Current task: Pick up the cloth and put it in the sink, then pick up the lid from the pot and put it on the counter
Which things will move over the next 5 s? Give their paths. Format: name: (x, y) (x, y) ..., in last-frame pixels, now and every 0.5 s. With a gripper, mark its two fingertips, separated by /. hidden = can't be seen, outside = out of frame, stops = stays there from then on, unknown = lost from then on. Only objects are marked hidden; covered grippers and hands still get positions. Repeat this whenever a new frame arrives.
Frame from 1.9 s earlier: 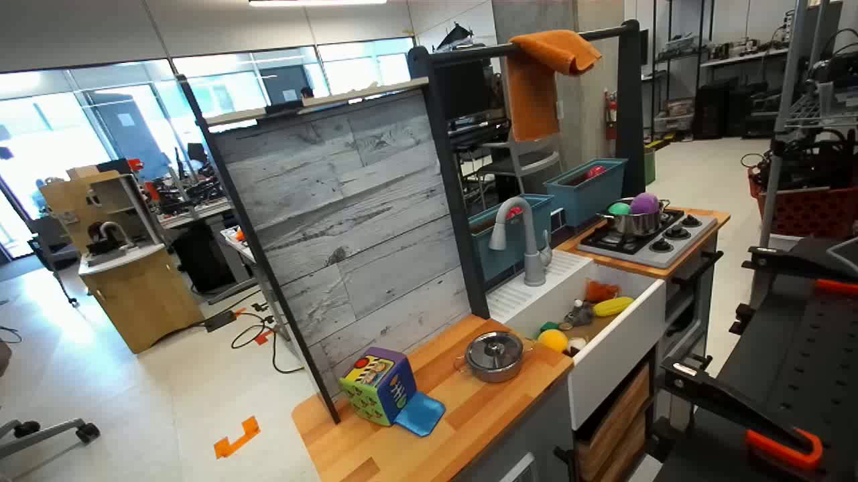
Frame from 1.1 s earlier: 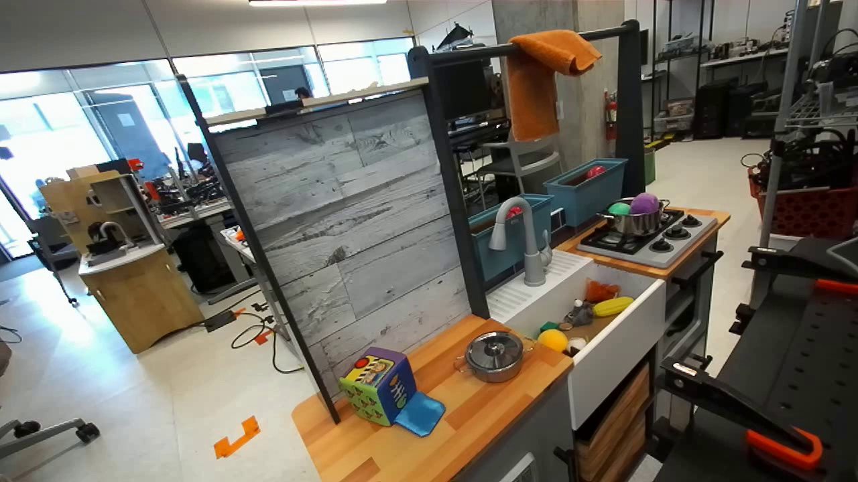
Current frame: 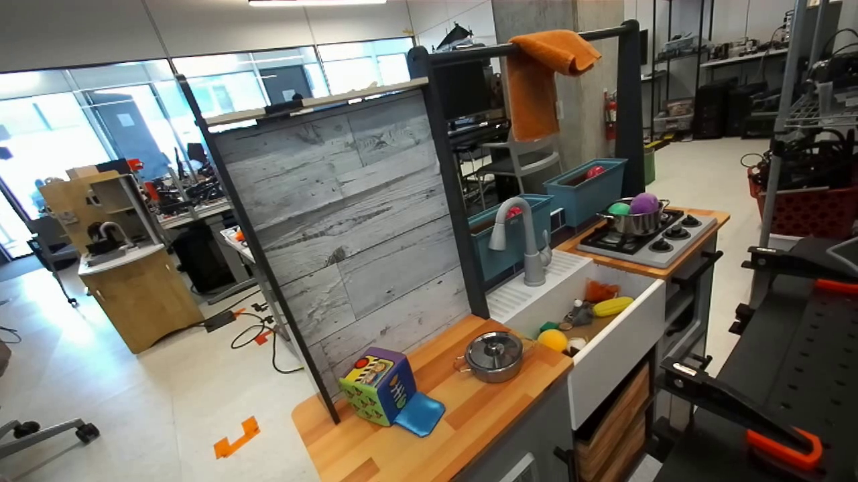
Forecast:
orange cloth: (544, 76) (544, 76) (547, 77) (551, 78) (553, 79) (566, 176) (570, 276) (597, 275) (602, 242) (586, 236) (577, 279)
gripper: outside (619, 26)/(562, 31) (590, 50)/(543, 50) (575, 49)/(547, 47) (562, 63)/(558, 62) (550, 143)/(548, 143) (561, 194)/(559, 194) (615, 185)/(613, 186) (596, 156)/(594, 157) (562, 145)/(557, 146) (573, 153)/(541, 158)

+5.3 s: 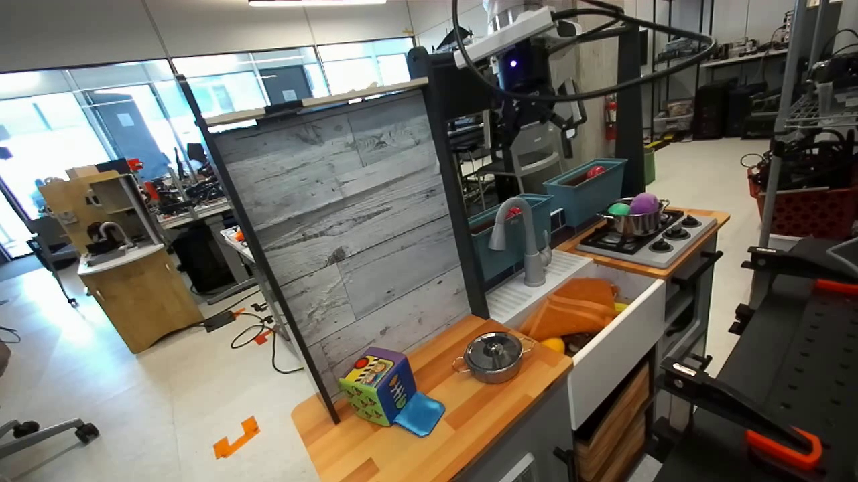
gripper: (568, 159)/(514, 173) (573, 174)/(506, 198) (528, 221)/(468, 240) (499, 251)/(448, 273) (488, 279)/(444, 307) (485, 303)/(456, 335) (472, 327)/(457, 364) (446, 304)/(431, 340) (471, 276)/(450, 309) (519, 284)/(496, 321) (517, 309)/(489, 344)

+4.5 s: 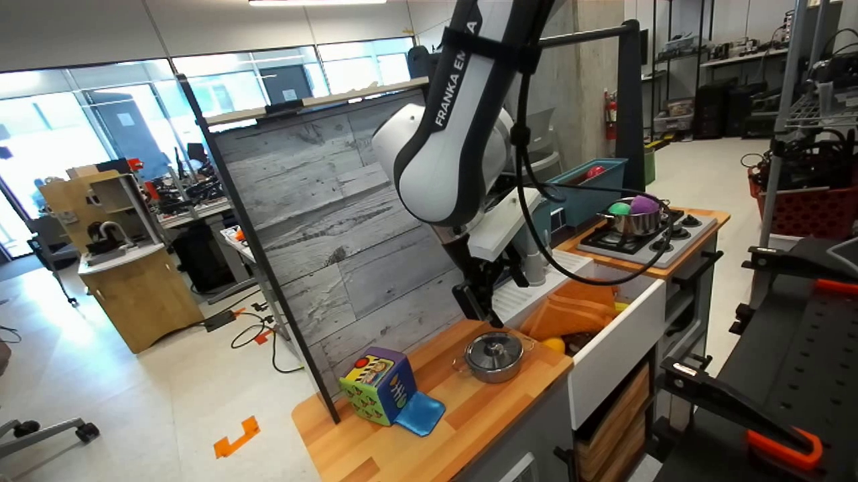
silver pot lid: (493, 351) (493, 351) (493, 351) (488, 351) (482, 352) (477, 350) (470, 345) (459, 340) (444, 338) (426, 344) (418, 349)
gripper: (521, 285)/(498, 323) (516, 309)/(489, 345) (516, 315)/(488, 346) (513, 336)/(486, 368) (494, 338)/(475, 360) (483, 341)/(477, 348) (477, 337)/(472, 343) (470, 334)/(465, 340) (449, 329)/(444, 335) (435, 339)/(432, 345) (426, 342)/(423, 349)

